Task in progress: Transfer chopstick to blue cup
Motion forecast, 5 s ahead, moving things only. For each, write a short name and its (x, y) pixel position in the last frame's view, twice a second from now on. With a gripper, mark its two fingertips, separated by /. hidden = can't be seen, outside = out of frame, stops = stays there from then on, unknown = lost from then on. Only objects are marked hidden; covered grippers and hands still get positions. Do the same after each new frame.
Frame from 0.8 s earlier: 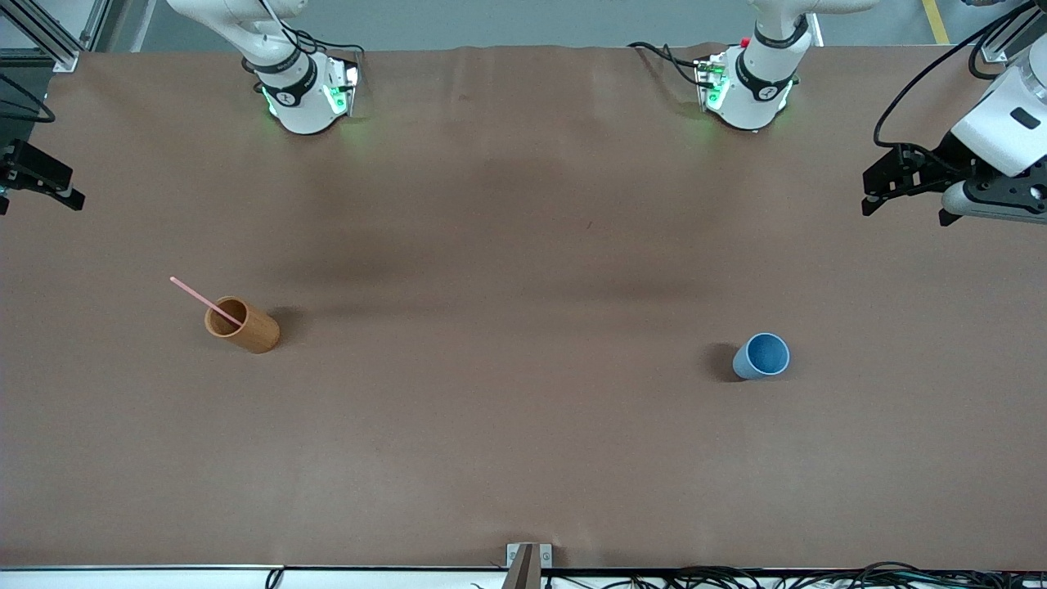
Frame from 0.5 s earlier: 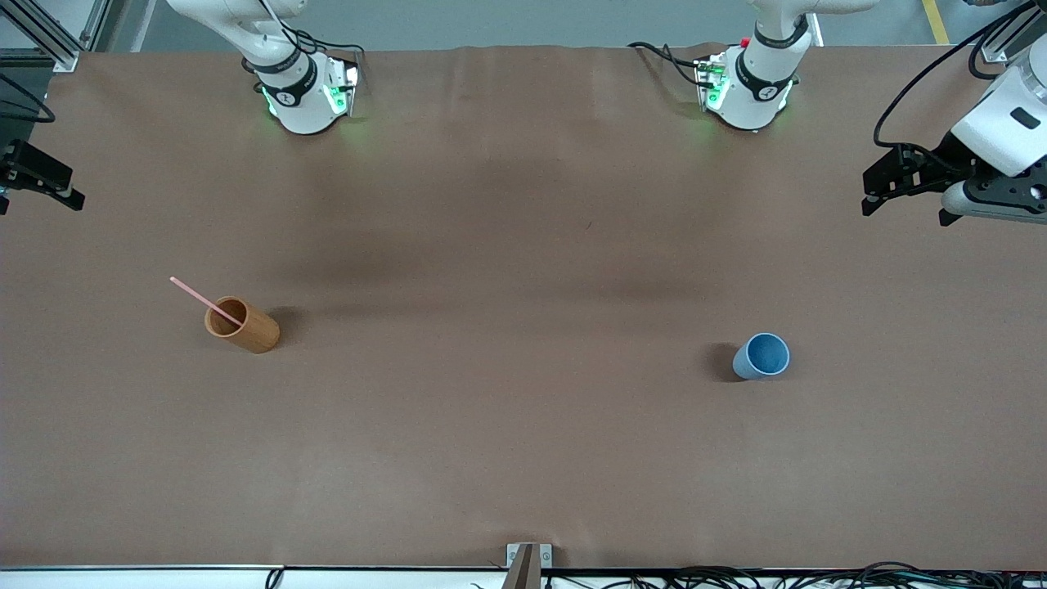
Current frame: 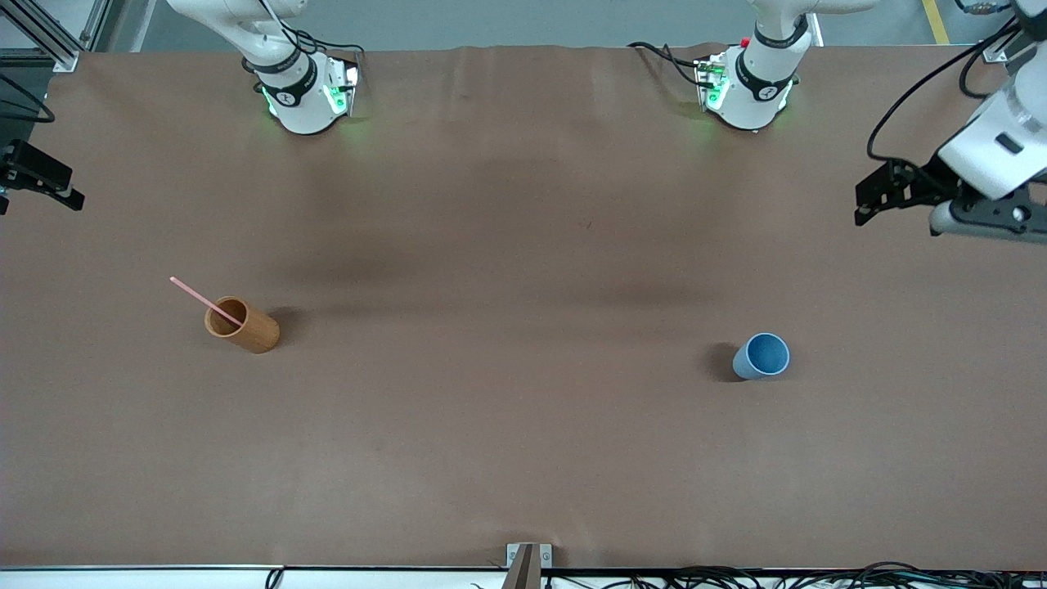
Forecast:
pink chopstick: (219, 309) (219, 309) (219, 309) (219, 309) (219, 309) (219, 309) (219, 309) (217, 310) (214, 312) (187, 302) (220, 288)
blue cup: (761, 357) (761, 357) (761, 357) (761, 357) (747, 363) (658, 337) (565, 311) (543, 305) stops
robot's left gripper: (860, 221)/(929, 230) (810, 318)/(867, 325) (770, 356)/(818, 361) (765, 365)/(791, 368) (770, 371)/(773, 371) (675, 340)/(678, 339) (572, 305)/(574, 304) (551, 307)/(554, 306) (558, 308)/(561, 307) (556, 313)/(578, 305) (627, 322)/(680, 308)
robot's right gripper: (9, 208)/(81, 204) (14, 222)/(75, 219) (75, 262)/(117, 262) (130, 280)/(157, 280) (157, 284)/(172, 284) (171, 286)/(182, 287) (175, 287)/(181, 287) (178, 286)/(183, 286) (175, 287)/(177, 287) (123, 271)/(126, 271) (159, 261)/(164, 262)

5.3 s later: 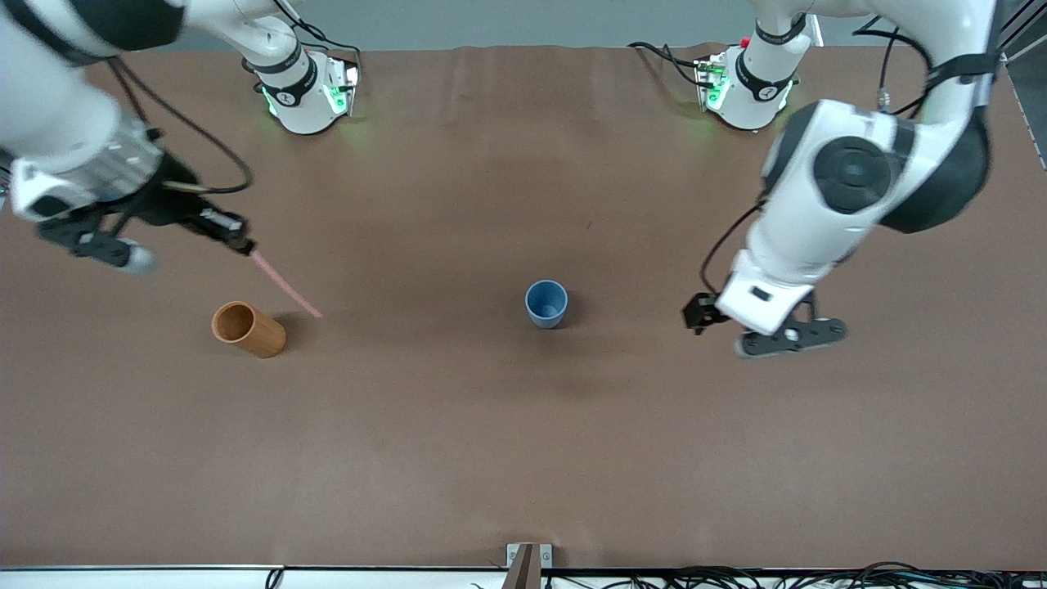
pink chopstick: (285, 283) (444, 277) (532, 279) (546, 274) (555, 277) stops
robot's left gripper: (697, 329)/(754, 320) (820, 285)/(885, 291) (860, 219)/(935, 226) (871, 219)/(946, 226) (873, 219)/(945, 226) (868, 225)/(939, 232) stops
robot's right gripper: (243, 248)/(248, 250) (434, 237)/(439, 240) (528, 245)/(532, 248) (541, 240)/(545, 242) (550, 254)/(560, 259) (500, 253)/(545, 276) (295, 248)/(350, 271) (100, 229)/(156, 246) (19, 187)/(85, 200) outside/(58, 191) outside/(65, 185)

